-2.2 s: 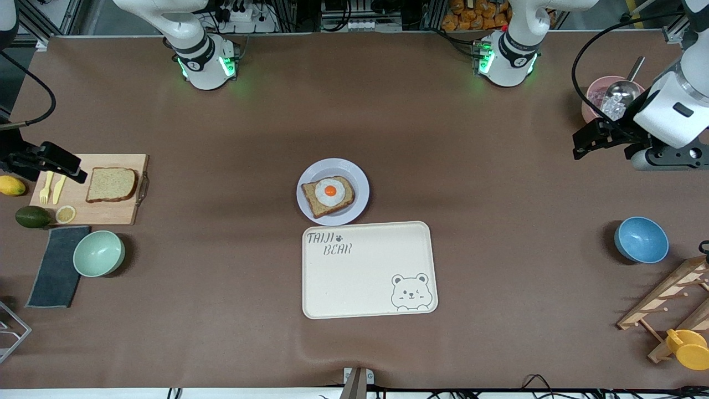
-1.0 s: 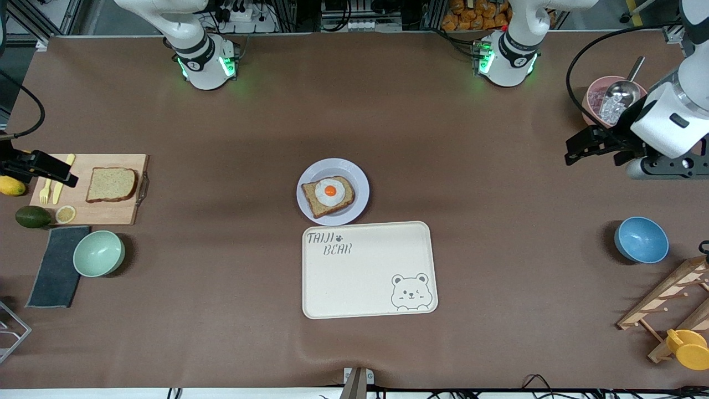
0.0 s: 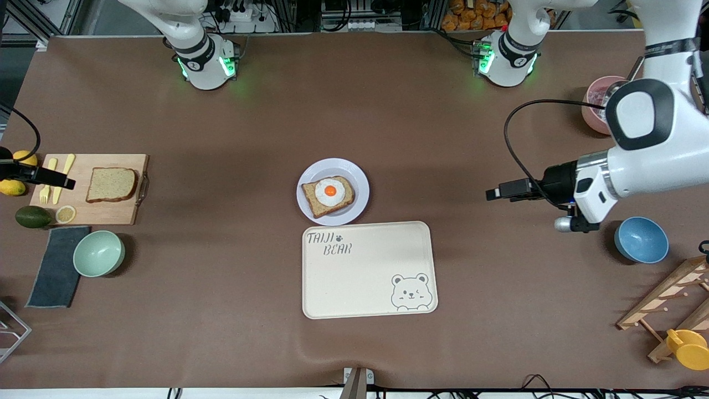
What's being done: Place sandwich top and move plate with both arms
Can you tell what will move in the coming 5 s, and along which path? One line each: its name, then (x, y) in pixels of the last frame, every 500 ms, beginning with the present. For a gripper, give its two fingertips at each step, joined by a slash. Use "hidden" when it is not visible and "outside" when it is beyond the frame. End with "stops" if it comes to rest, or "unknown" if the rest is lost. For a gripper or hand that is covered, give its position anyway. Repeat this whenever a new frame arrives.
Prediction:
robot's left gripper: (488, 196)/(509, 197) (461, 194)/(477, 198) (423, 190)/(431, 195) (397, 186)/(406, 189) (389, 188)/(400, 190) (384, 189)/(395, 191) (383, 190)/(394, 192) (384, 192)/(395, 194) (387, 195)/(397, 196) stops
robot's right gripper: (37, 179)/(72, 185) (50, 179)/(78, 185) (50, 180)/(73, 182) (53, 185)/(75, 184) (67, 185)/(85, 183) (81, 187)/(95, 185) (89, 188)/(99, 186) (91, 189)/(100, 187) (94, 189)/(96, 188) (87, 191)/(89, 190) (93, 187)/(94, 186)

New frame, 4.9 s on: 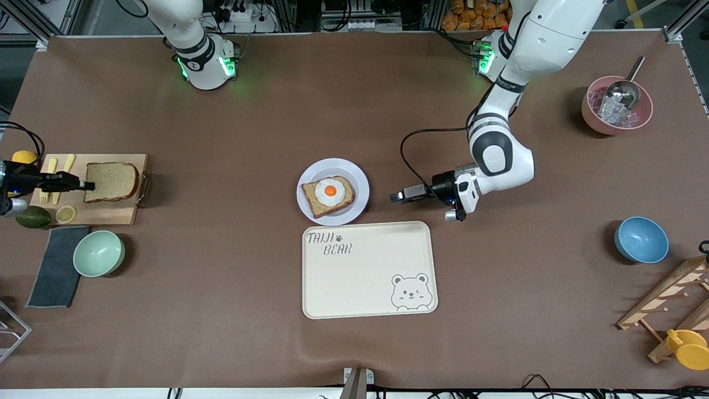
plain bread slice: (111, 182) (124, 178) (163, 178) (204, 178) (237, 181) (262, 184) (293, 187) (313, 187) (324, 186) stops
robot's right gripper: (92, 187)/(93, 187) (103, 184)/(104, 183) (139, 179)/(141, 178) (184, 183)/(186, 182) (216, 184)/(219, 184) (242, 187)/(244, 186) (275, 188)/(277, 188) (297, 188)/(299, 188) (306, 185)/(308, 185) (306, 185)/(308, 185) (299, 186)/(315, 186)

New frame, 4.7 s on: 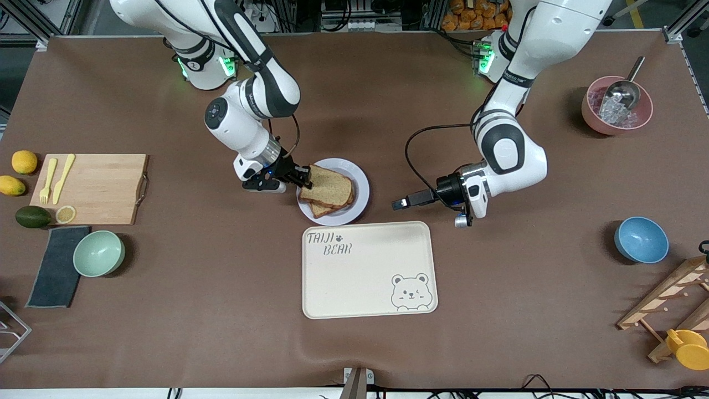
robot's left gripper: (393, 207)/(401, 205) (395, 208)/(402, 207) (395, 208)/(402, 206) (392, 207)/(400, 205) (392, 207)/(399, 206) (387, 204)/(395, 203) (376, 198)/(386, 197) (375, 192)/(387, 194) (371, 184)/(381, 188) (364, 181)/(374, 186) (360, 187)/(368, 190)
robot's right gripper: (305, 186)/(310, 186) (295, 187)/(315, 188) (269, 195)/(288, 197) (193, 200)/(213, 201) (117, 206)/(141, 206) (54, 198)/(86, 196) (11, 177)/(54, 175) (5, 169)/(50, 168) outside/(42, 166) outside/(46, 166) (0, 169)/(48, 166)

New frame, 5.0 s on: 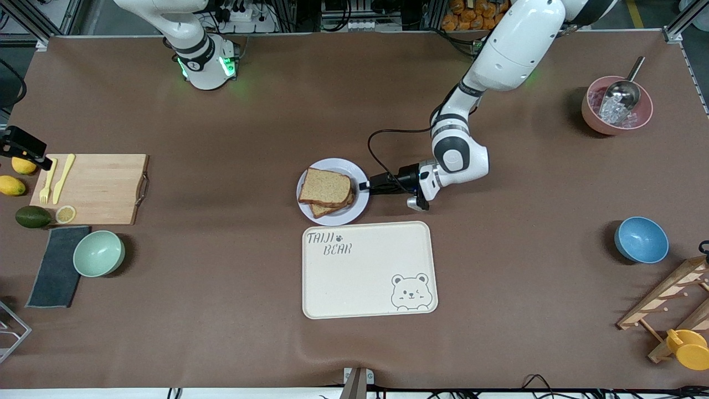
plain bread slice: (326, 187) (326, 187) (322, 193) (318, 200) (341, 228) (362, 258) (366, 269) stops
white round plate: (332, 192) (332, 192) (332, 196) (328, 204) (349, 229) (371, 258) (374, 269) stops
toast with fried egg: (328, 196) (328, 196) (326, 201) (324, 210) (345, 237) (367, 266) (370, 277) stops
robot's left gripper: (360, 187)/(368, 190) (358, 191)/(362, 193) (357, 193)/(358, 194) (358, 201)/(358, 201) (381, 222)/(381, 222) (402, 251)/(402, 251) (406, 264)/(406, 265) (397, 260)/(398, 261) (405, 258)/(410, 261) (419, 259)/(428, 259) (440, 254)/(457, 254)

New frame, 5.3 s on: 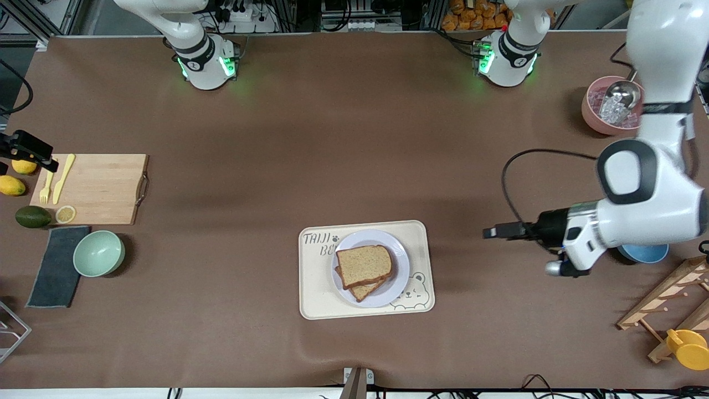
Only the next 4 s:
robot's left gripper: (483, 235)/(504, 237) (546, 191)/(584, 196) (595, 166)/(641, 168) (607, 149)/(655, 151) (609, 141)/(657, 142) (622, 142)/(669, 141) (621, 143)/(668, 142) (616, 141)/(662, 140) (613, 141)/(661, 140)

